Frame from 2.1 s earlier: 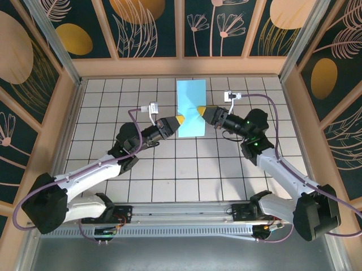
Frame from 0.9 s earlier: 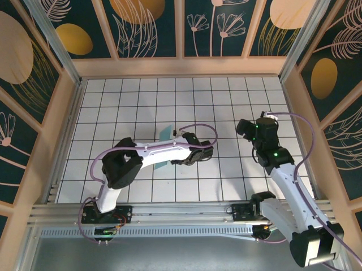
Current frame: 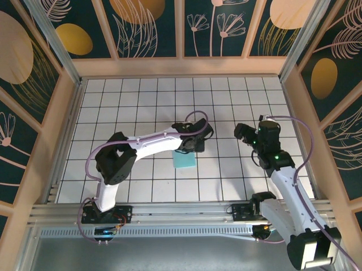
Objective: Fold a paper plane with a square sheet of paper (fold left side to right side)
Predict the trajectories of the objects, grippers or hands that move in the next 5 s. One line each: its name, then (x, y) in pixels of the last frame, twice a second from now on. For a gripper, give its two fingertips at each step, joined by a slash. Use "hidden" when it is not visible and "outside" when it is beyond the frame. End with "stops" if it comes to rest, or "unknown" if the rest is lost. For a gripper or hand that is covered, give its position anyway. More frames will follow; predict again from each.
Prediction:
robot's left gripper: (189, 146)/(199, 147) (174, 138)/(183, 135) (163, 142)/(171, 139) (164, 145)/(171, 142) (168, 154)/(174, 152) (172, 155)/(178, 153) (174, 155)/(180, 153) (175, 151)/(181, 148) (178, 146)/(181, 145) (179, 148)/(179, 148) (181, 148)/(181, 148)
robot's right gripper: (240, 127)/(256, 134) (220, 136)/(226, 138) (195, 147)/(195, 147) (193, 148)/(193, 148) (193, 148)/(193, 148) (193, 148)/(193, 148) (193, 148)/(193, 148) (193, 148)/(193, 148) (193, 148)/(193, 148) (195, 140)/(200, 140) (186, 169)/(196, 161)

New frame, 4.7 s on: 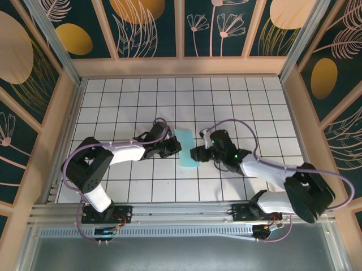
blue paper sheet: (186, 148) (186, 149) (187, 149) (186, 149) (182, 152) (180, 155) stops
robot's left gripper: (180, 149)/(180, 149) (181, 148)/(181, 148) (181, 149)/(181, 149) (179, 149)/(182, 148) (167, 143)/(170, 142) (176, 145)/(176, 144) (177, 149)/(177, 149) stops
robot's right gripper: (191, 152)/(198, 149) (184, 172)/(194, 163) (181, 167)/(188, 160) (183, 164)/(183, 164) (180, 167)/(181, 166) (178, 172)/(178, 172) (177, 171)/(178, 171) (182, 165)/(182, 165) (184, 163)/(185, 163) stops

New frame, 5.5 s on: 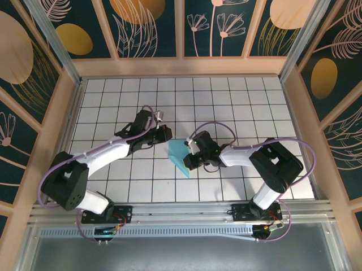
robot's left gripper: (171, 134)/(172, 134) (176, 156)/(176, 156) (178, 159)/(178, 159) stops
robot's right gripper: (185, 163)/(185, 163) (185, 163)/(185, 163) (184, 163)/(184, 163) (184, 163)/(184, 163) (184, 162)/(185, 162) (187, 157)/(189, 156) (181, 171)/(182, 171) (183, 174)/(183, 174) (184, 176)/(184, 176) (185, 178)/(185, 178) (183, 172)/(183, 172)

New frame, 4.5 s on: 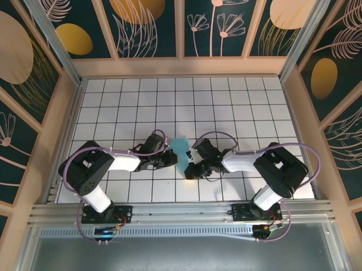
robot's left gripper: (177, 161)/(177, 161) (177, 160)/(177, 160) (177, 160)/(177, 160) (175, 159)/(175, 159) (178, 161)/(178, 161) (181, 164)/(181, 164) (180, 163)/(180, 163) (176, 158)/(176, 158) (166, 148)/(166, 148) (176, 152)/(176, 152) (177, 158)/(177, 158)

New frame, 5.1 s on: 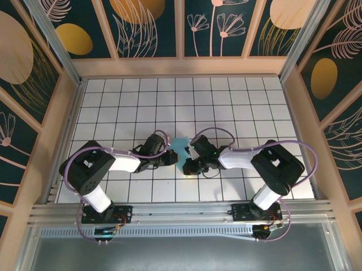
robot's left gripper: (177, 158)/(177, 158) (177, 158)/(177, 158) (177, 158)/(177, 158) (177, 158)/(177, 158) (177, 158)/(177, 158) (178, 156)/(179, 156) (172, 139)/(176, 137) (158, 145)/(164, 142) (161, 148)/(168, 145) (171, 145)/(176, 142) (178, 142)/(178, 142)
robot's right gripper: (185, 173)/(185, 173) (182, 169)/(183, 169) (178, 167)/(178, 167) (178, 168)/(179, 168) (183, 173)/(183, 173) (190, 165)/(191, 165) (188, 154)/(195, 153) (185, 157)/(188, 156) (189, 155)/(189, 155) (193, 155)/(193, 155) (194, 155)/(196, 154)

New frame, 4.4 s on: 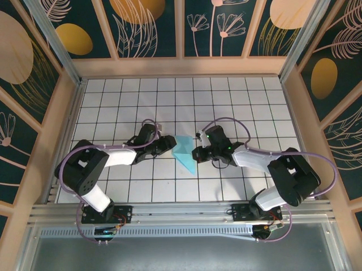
blue paper sheet: (185, 152) (185, 152) (186, 151) (186, 151) (186, 152) (186, 152) (186, 153) (184, 155) (183, 157) stops
robot's left gripper: (170, 146)/(175, 143) (176, 143)/(177, 143) (181, 143)/(181, 143) (181, 141)/(181, 141) (181, 141)/(181, 141) (181, 141)/(181, 141) (180, 141)/(180, 141) (166, 142)/(171, 138) (158, 142)/(163, 139) (163, 147)/(167, 144) (172, 155)/(177, 152)
robot's right gripper: (193, 155)/(193, 155) (194, 155)/(195, 155) (197, 151)/(204, 150) (187, 168)/(196, 164) (185, 169)/(193, 165) (188, 167)/(193, 164) (190, 166)/(192, 165) (194, 166)/(194, 166) (193, 167)/(193, 167) (193, 170)/(193, 170) (192, 171)/(192, 171)

